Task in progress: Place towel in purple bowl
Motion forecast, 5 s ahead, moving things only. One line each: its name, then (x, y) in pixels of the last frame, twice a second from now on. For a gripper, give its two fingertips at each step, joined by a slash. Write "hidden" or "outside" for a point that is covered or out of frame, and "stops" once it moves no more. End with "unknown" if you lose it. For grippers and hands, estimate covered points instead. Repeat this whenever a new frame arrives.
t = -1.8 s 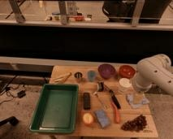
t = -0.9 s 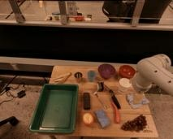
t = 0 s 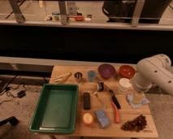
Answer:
robot's right gripper: (135, 102)/(130, 82) (135, 102)/(130, 82) (135, 102)/(130, 82) (136, 100)/(132, 81) (138, 99)/(136, 80) (141, 98)/(139, 80) (141, 97)/(140, 80) (141, 97)/(140, 80) (141, 97)/(140, 80) (139, 100)/(138, 83) (140, 102)/(140, 85)

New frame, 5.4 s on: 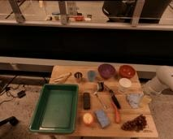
light blue towel: (137, 101) (137, 101) (137, 101) (136, 101) (137, 101) (138, 101) (142, 96) (146, 88) (144, 80) (135, 75) (134, 74)
robot's right gripper: (139, 105)/(139, 89) (139, 106)/(139, 92) (139, 106)/(139, 93) (139, 106)/(139, 93) (138, 103)/(138, 97) (139, 101)/(139, 98) (143, 96)/(144, 93) (150, 88)/(151, 84) (148, 80)/(149, 76) (136, 74)/(136, 70) (136, 74)/(137, 70)

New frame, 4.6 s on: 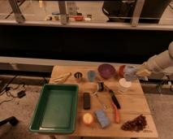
light blue towel: (134, 74) (134, 74) (127, 70) (121, 67) (116, 64) (112, 62) (111, 63) (109, 63) (108, 64) stops
robot's right gripper: (136, 74)/(137, 70) (136, 74)/(137, 70) (133, 72)/(133, 68) (121, 65)/(122, 61) (117, 64)/(118, 61) (114, 63)/(115, 60) (114, 63)/(115, 60) (111, 64)/(111, 61) stops

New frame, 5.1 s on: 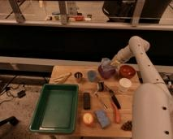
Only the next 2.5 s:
light blue towel: (108, 65) (108, 65) (108, 65) (108, 69) (108, 72) (108, 72)
robot's right gripper: (111, 65)/(111, 62) (111, 66)/(111, 61) (111, 69)/(112, 57) stops

